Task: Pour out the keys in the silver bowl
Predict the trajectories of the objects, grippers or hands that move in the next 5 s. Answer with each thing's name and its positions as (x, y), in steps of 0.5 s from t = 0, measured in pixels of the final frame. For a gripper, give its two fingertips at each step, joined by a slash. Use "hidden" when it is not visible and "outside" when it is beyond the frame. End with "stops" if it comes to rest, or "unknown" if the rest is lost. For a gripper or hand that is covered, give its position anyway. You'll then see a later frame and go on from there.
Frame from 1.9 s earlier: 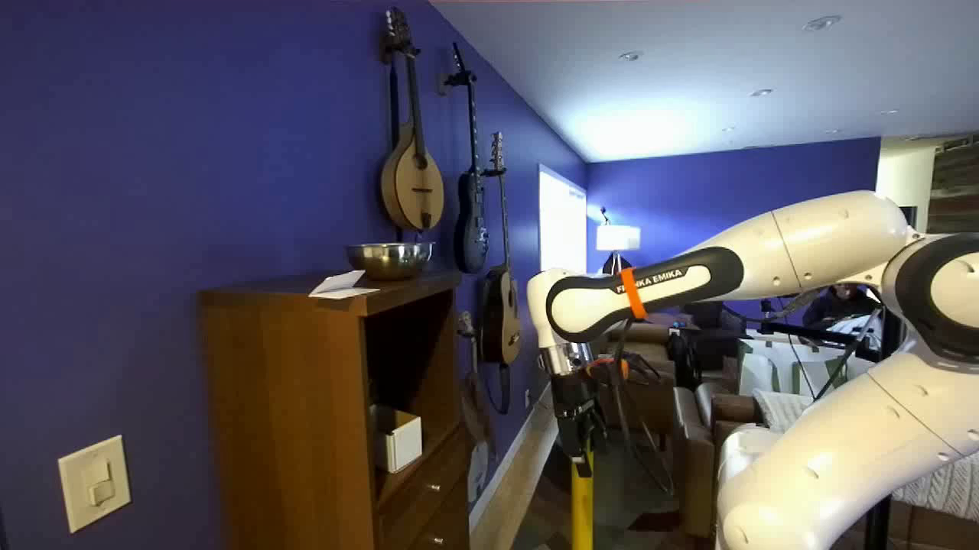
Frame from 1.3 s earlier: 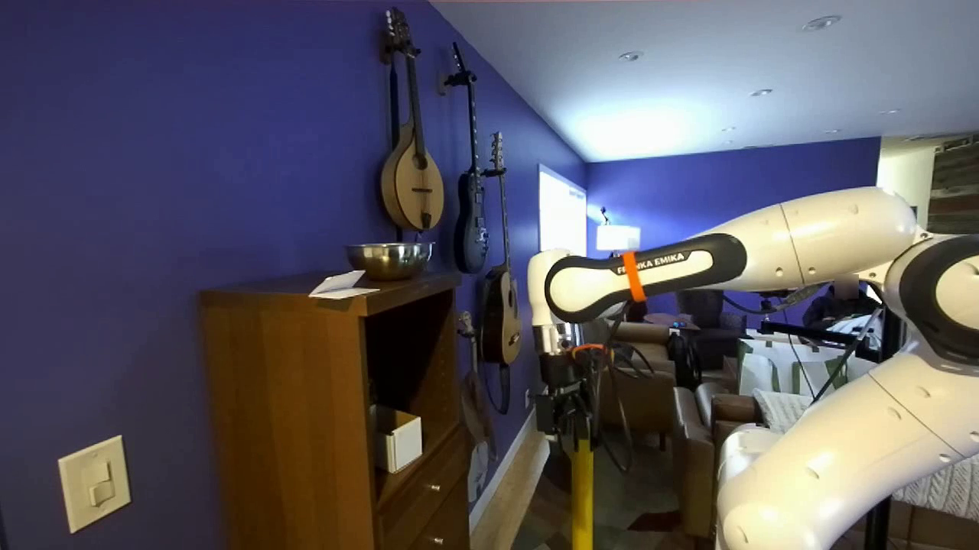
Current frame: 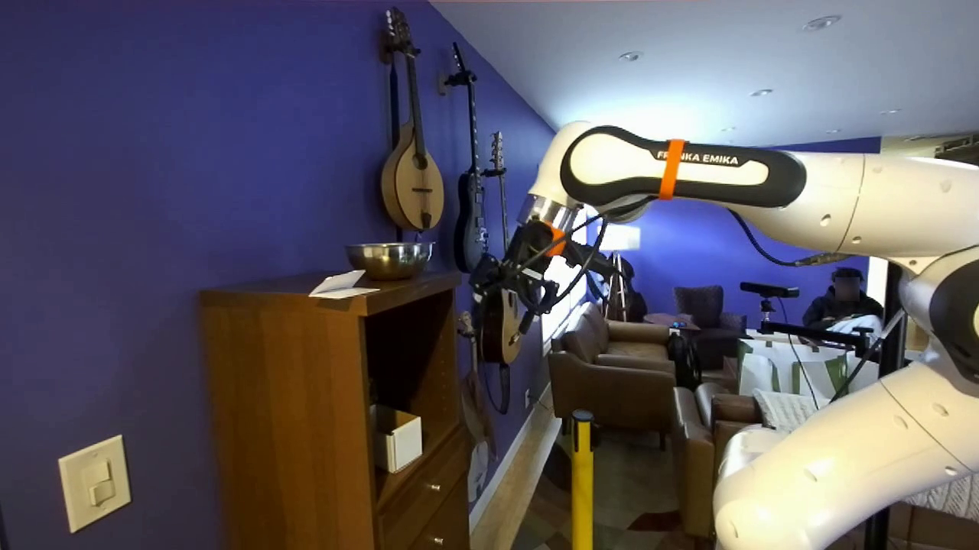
silver bowl: (389, 260) (389, 260) (389, 260) (389, 260) (389, 260) (389, 260) (389, 260) (389, 260) (387, 259) (380, 246) (370, 227)
gripper: (519, 329)/(476, 314) (486, 243)/(445, 213) (486, 234)/(447, 207) (483, 203)/(445, 186) (463, 206)/(426, 193) (471, 239)/(435, 235) (463, 245)/(426, 240) (454, 246)/(422, 241) (438, 259)/(426, 257) (431, 257)/(429, 256) (421, 238)/(419, 238)

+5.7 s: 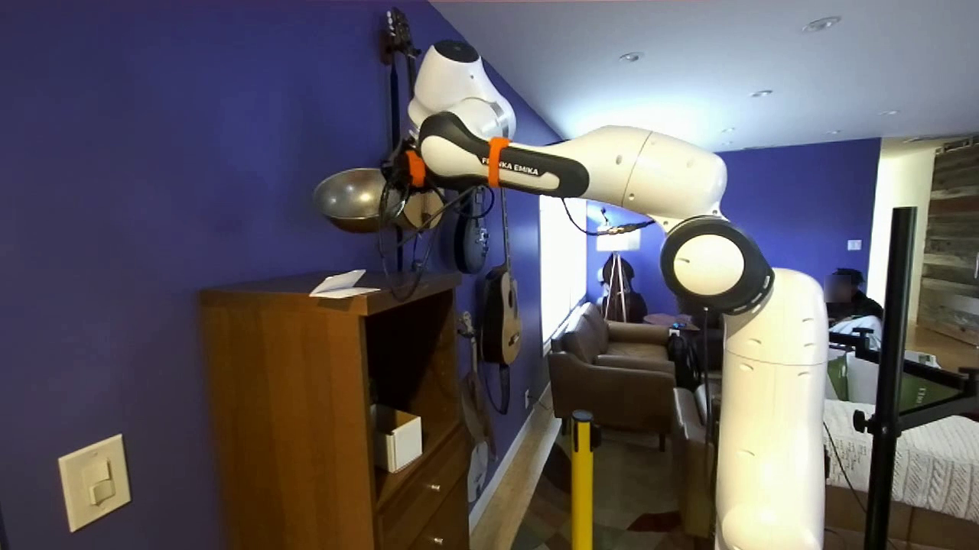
silver bowl: (358, 200) (352, 207) (346, 214) (376, 205) (405, 197) (423, 195) (418, 208) (413, 220) (406, 238) (402, 254) (401, 255)
keys with red tag: hidden hidden (353, 249) (373, 260) (392, 271) (405, 278) stops
gripper: (407, 198)/(405, 198) (390, 200)/(387, 201) (387, 190)/(385, 191) (435, 147)/(433, 148) (470, 159)/(468, 159) (471, 178)/(469, 178) (463, 191)/(460, 191) (459, 207)/(457, 207) (451, 235)/(449, 235) (447, 252)/(445, 251) (447, 255)/(445, 254)

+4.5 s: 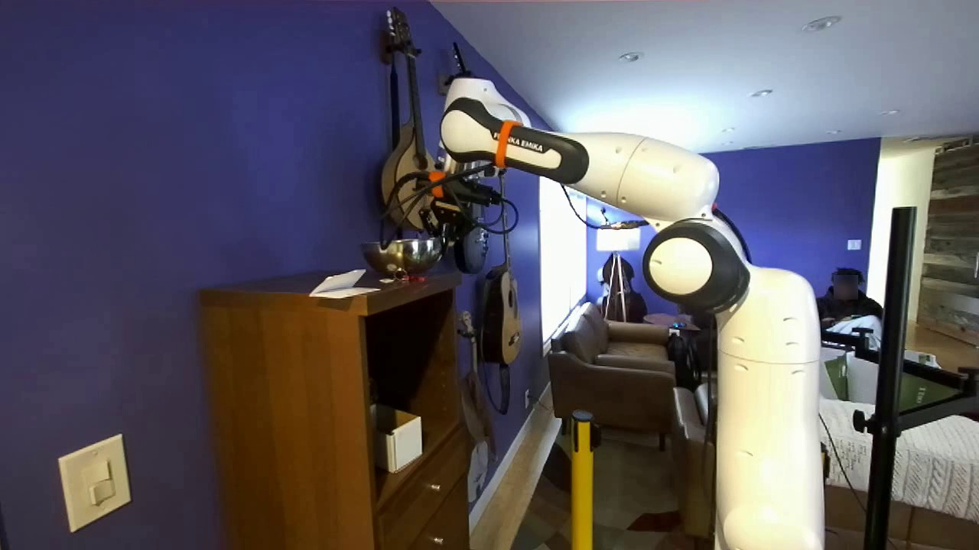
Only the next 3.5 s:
silver bowl: (402, 255) (401, 255) (383, 254) (364, 254) (362, 258) stops
gripper: (447, 253)/(445, 252) (447, 255)/(445, 254) (425, 250)/(423, 249) (408, 255)/(406, 254) (405, 258)/(402, 257) (417, 249)/(395, 241) (474, 201)/(435, 191) (525, 208)/(493, 201)

